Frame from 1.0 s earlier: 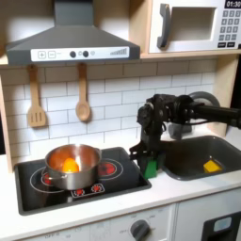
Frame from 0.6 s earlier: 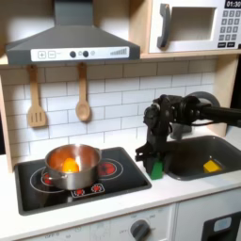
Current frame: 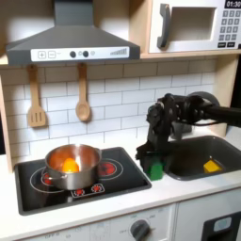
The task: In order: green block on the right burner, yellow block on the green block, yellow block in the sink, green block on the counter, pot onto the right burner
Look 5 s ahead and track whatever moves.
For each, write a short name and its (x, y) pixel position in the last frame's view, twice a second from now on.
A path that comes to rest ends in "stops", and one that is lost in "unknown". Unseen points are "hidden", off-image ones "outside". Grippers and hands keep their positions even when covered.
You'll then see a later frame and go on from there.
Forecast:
steel pot: (73, 167) (73, 167) (73, 167) (73, 167) (73, 167) (73, 167) (73, 167) (72, 167) (69, 168) (70, 168) (81, 166)
orange toy food: (70, 167) (70, 167) (70, 167) (70, 167) (70, 167) (70, 167) (70, 167) (70, 167) (71, 167) (78, 168) (90, 166)
gripper: (153, 167) (150, 152) (127, 131) (102, 128) (82, 136) (78, 149) (80, 158) (65, 158) (57, 162) (73, 166) (92, 163)

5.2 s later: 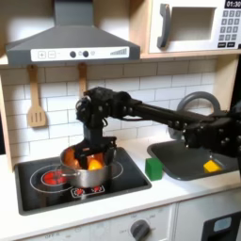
steel pot: (87, 166) (97, 165) (106, 164) (108, 164) stops
orange toy food: (95, 166) (104, 165) (113, 165) (113, 164) (110, 164) (108, 164) (105, 163) (104, 164) (104, 164) stops
gripper: (94, 164) (104, 164) (115, 161) (114, 155) (115, 141) (132, 136) (154, 147) (161, 149) stops

